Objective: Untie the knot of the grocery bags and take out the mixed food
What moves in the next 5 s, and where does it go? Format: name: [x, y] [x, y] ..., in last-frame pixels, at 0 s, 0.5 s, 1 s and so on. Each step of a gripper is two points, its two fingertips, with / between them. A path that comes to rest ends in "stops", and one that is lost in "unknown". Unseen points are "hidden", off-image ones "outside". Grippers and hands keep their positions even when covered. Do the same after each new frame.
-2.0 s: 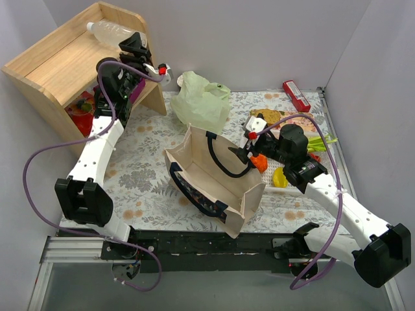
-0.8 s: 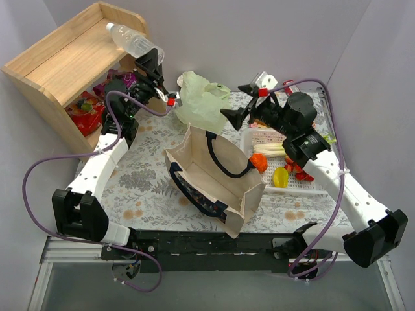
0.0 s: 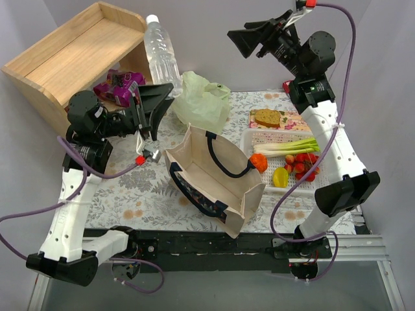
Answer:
clear plastic water bottle: [162, 58] [181, 72] [193, 80] [193, 78] [190, 84] hidden hidden [210, 125] [212, 128] [212, 131] [214, 131]
beige tote bag with navy handles: [214, 179] [214, 179] [214, 179] [214, 179] [214, 179] [214, 180] [213, 181] [213, 182] [207, 198] [199, 201] [195, 200]
light green plastic bag: [202, 103] [202, 103] [202, 103] [202, 103] [202, 103] [203, 103] [204, 103] [212, 96] [215, 94] stops
robot's left gripper: [172, 86]/[174, 95] [191, 101]/[189, 111] [201, 103]/[198, 113] [204, 100]/[199, 110] [203, 107]/[198, 118] [172, 97]/[181, 123] [172, 103]/[194, 118] [182, 123]/[198, 137] [168, 177]/[168, 178] [145, 197]/[145, 198] [142, 194]/[142, 195]
robot's right gripper: [229, 31]/[244, 24] [210, 59]/[215, 62] [198, 72]/[204, 78] [192, 79]/[196, 83] [191, 88]/[193, 87] [200, 66]/[201, 63] [206, 87]/[219, 71] [223, 130]/[236, 115] [224, 141]/[236, 124] [216, 135]/[222, 123] [209, 129]/[215, 116]

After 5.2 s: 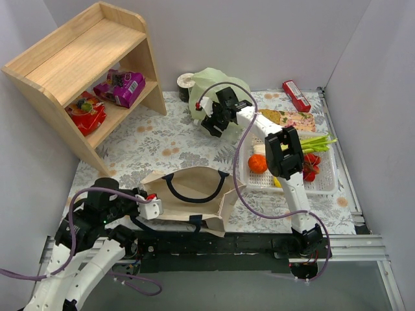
clear plastic water bottle: [215, 130] [219, 136] [213, 108] [208, 89] [209, 77] [209, 76] [207, 75] [198, 71] [171, 48] hidden hidden
beige tote bag with navy handles: [193, 199] [194, 194] [188, 187] stops
robot's left gripper: [143, 191]/[144, 192] [148, 181]/[149, 182] [153, 119]/[174, 141] [171, 67]/[195, 79] [192, 65]/[211, 71] [182, 59]/[204, 58] [198, 67]/[213, 68] [204, 67]/[214, 70] [158, 43]/[172, 49] outside/[145, 1] outside
robot's right gripper: [212, 135]/[218, 122] [219, 143]/[222, 135] [207, 115]/[212, 105] [199, 94]/[204, 83] [198, 85]/[205, 74] [197, 83]/[205, 72] [195, 82]/[203, 69] [195, 88]/[206, 71] [207, 95]/[222, 71] [207, 108]/[221, 86] [209, 112]/[223, 91]

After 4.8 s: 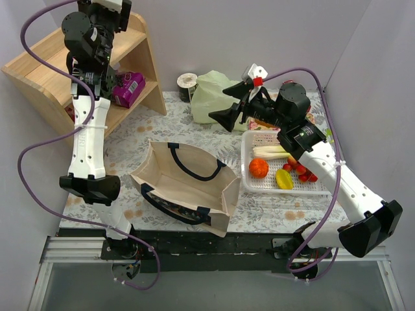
clear plastic water bottle: hidden hidden [76, 21] [76, 20] [74, 21] [72, 21] [71, 22] [75, 37] [77, 34] stops
robot's left gripper: outside [55, 4]/[79, 4] [58, 11]/[79, 9] [54, 3]/[84, 2] outside outside outside [61, 12]/[80, 13] [50, 4]/[82, 5] [49, 15]/[84, 14] [46, 39]/[87, 42]
robot's right gripper: [209, 112]/[223, 91] [210, 115]/[223, 94] [210, 117]/[223, 97] [210, 119]/[223, 99] [210, 119]/[223, 99] [211, 121]/[224, 101] [213, 124]/[226, 103] [213, 125]/[226, 106] [214, 126]/[227, 105] [215, 126]/[228, 106] [231, 140]/[247, 123]

